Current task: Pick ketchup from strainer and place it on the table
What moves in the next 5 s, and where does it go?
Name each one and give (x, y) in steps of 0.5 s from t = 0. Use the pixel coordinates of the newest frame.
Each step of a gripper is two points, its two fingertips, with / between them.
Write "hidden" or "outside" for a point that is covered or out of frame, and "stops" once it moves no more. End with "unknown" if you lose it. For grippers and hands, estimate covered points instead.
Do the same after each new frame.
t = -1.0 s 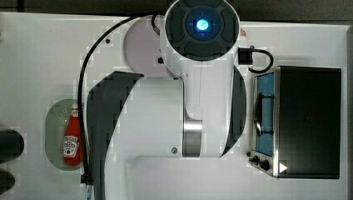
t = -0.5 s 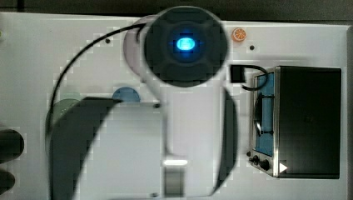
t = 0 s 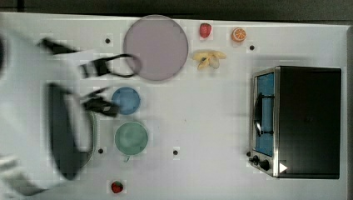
red ketchup bottle: hidden (74, 136) (74, 136) (74, 136) (74, 136) (73, 135) (73, 136) (51, 121) (57, 96) hidden hidden
gripper: (106, 109)/(71, 96) (40, 145)/(5, 146) (52, 146)/(22, 147) (76, 149)/(51, 148) (79, 143)/(54, 141) (77, 141)/(60, 139) (80, 144)/(62, 143) (49, 132)/(27, 128) (74, 98)/(51, 93) (172, 76)/(153, 67) (230, 100)/(214, 89)

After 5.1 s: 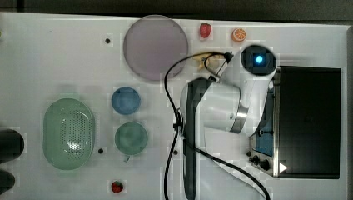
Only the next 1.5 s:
gripper: (230, 105)/(214, 95) (205, 120)/(188, 112) (193, 114)/(171, 106) (208, 82)/(182, 69)

